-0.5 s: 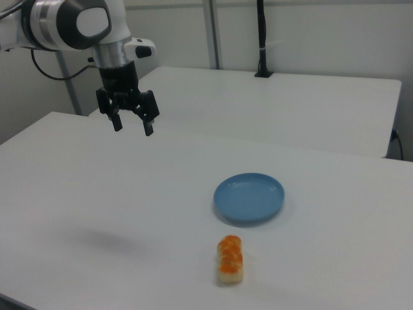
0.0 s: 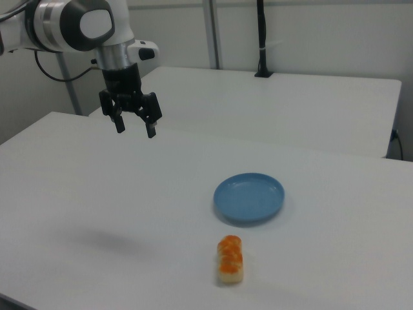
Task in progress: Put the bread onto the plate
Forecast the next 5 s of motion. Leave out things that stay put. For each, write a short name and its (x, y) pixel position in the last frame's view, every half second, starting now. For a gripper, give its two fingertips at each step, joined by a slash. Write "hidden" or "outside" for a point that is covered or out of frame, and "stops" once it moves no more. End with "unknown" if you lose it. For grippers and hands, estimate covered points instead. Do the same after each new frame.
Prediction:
orange-topped bread: (230, 259) (230, 259) (230, 259) (230, 259) (230, 259) (230, 259) (230, 260) (232, 250) (240, 222) (248, 194) (250, 194)
gripper: (152, 136)/(124, 132) (153, 136)/(125, 132) (158, 137)/(128, 134) (191, 160)/(157, 157) (232, 207)/(196, 208) (234, 242)/(199, 245) (242, 252)/(209, 255) (229, 253)/(224, 254) (236, 212)/(233, 213) (248, 183)/(245, 183) (252, 192)/(247, 192)

